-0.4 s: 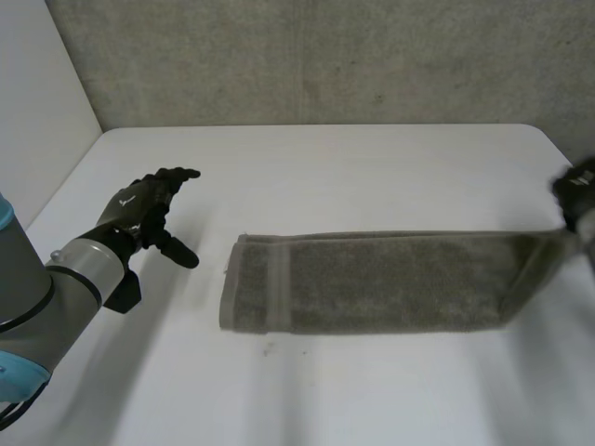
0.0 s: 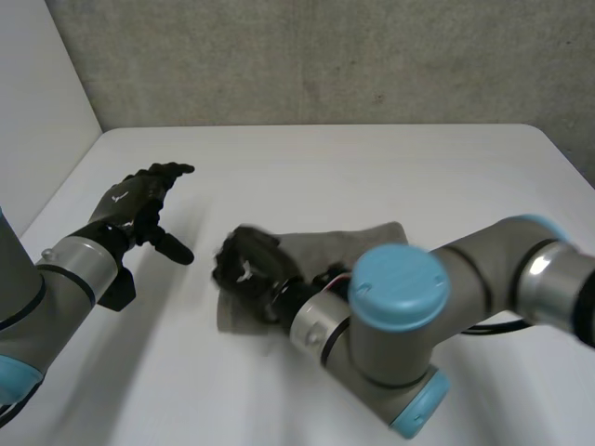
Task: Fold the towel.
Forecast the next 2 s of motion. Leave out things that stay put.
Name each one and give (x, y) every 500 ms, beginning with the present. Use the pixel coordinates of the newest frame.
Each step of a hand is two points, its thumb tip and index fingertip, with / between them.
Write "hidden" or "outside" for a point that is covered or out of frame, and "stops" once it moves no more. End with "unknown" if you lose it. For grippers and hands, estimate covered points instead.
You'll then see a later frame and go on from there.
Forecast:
gray towel: (312, 279) (307, 283) (318, 280) (289, 289) (284, 293)
left robot hand: (189, 259)/(192, 169) (205, 257)/(212, 164) (234, 325)/(251, 236) (162, 275)/(166, 179) (232, 277)/(238, 185)
right robot hand: (232, 287)/(216, 274) (330, 281)/(290, 203) (408, 276)/(381, 223) (253, 329)/(231, 314) (310, 300)/(285, 236)

